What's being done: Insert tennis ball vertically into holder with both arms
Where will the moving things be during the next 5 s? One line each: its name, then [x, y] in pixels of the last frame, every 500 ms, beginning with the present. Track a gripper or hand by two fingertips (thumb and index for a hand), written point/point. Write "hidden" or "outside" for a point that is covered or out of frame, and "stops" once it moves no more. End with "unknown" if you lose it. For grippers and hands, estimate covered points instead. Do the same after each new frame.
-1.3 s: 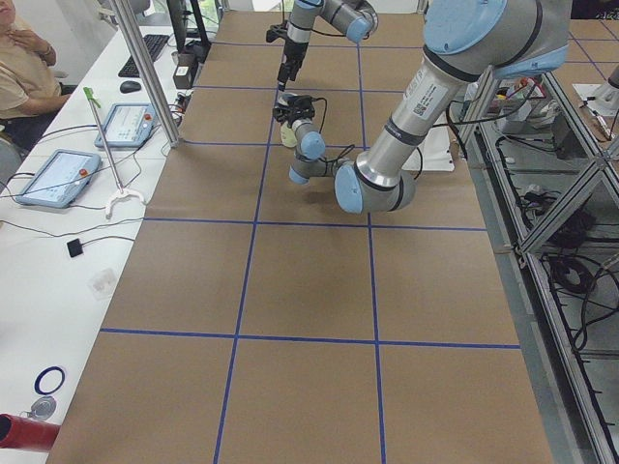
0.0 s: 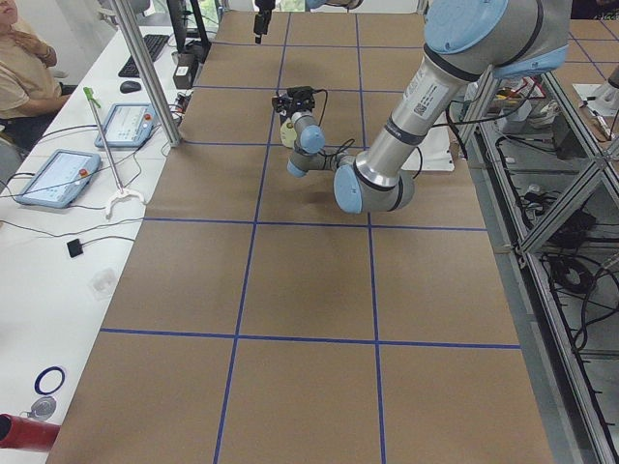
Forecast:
human hand on the left: [8, 30]/[12, 24] [28, 54]/[33, 50] [48, 77]/[55, 75] [64, 96]/[73, 96] [64, 96]/[73, 96] [64, 96]/[73, 96] [65, 96]/[74, 96] [66, 97]/[74, 97] outside outside outside
human hand on the right: [16, 32]/[8, 35] [17, 34]/[8, 37] [18, 37]/[9, 38] [19, 39]/[10, 40] [21, 41]/[13, 43] [37, 48]/[33, 50] [66, 59]/[68, 61] [86, 66]/[92, 68] stops
robot's left gripper: [278, 94]/[299, 92] [271, 84]/[294, 82] [248, 85]/[271, 83] [214, 103]/[239, 100] [183, 137]/[210, 127] [159, 193]/[190, 182] [171, 264]/[202, 247] [202, 298]/[227, 273] [233, 357]/[257, 330] [248, 377]/[268, 344] [248, 364]/[260, 328]
robot's right gripper: [259, 47]/[265, 38] [257, 25]/[260, 14] [265, 10]/outside [281, 8]/outside [293, 11]/[294, 2] [296, 11]/[296, 3] [297, 12]/[298, 2] stops

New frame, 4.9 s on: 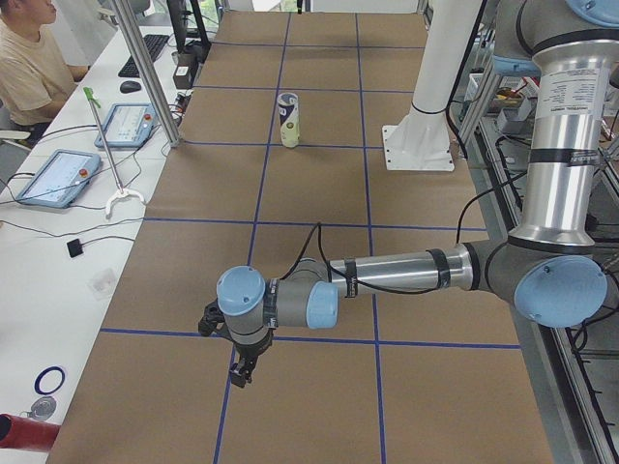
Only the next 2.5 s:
human hand on the left: outside outside [47, 48]/[42, 45] [34, 32]/[30, 27] [32, 35]/[28, 29] [31, 37]/[26, 32]
robot's left gripper: [247, 372]/[262, 337] [253, 350]/[262, 314] [254, 343]/[263, 307] [254, 342]/[264, 307] [259, 345]/[268, 310] [261, 347]/[270, 311]

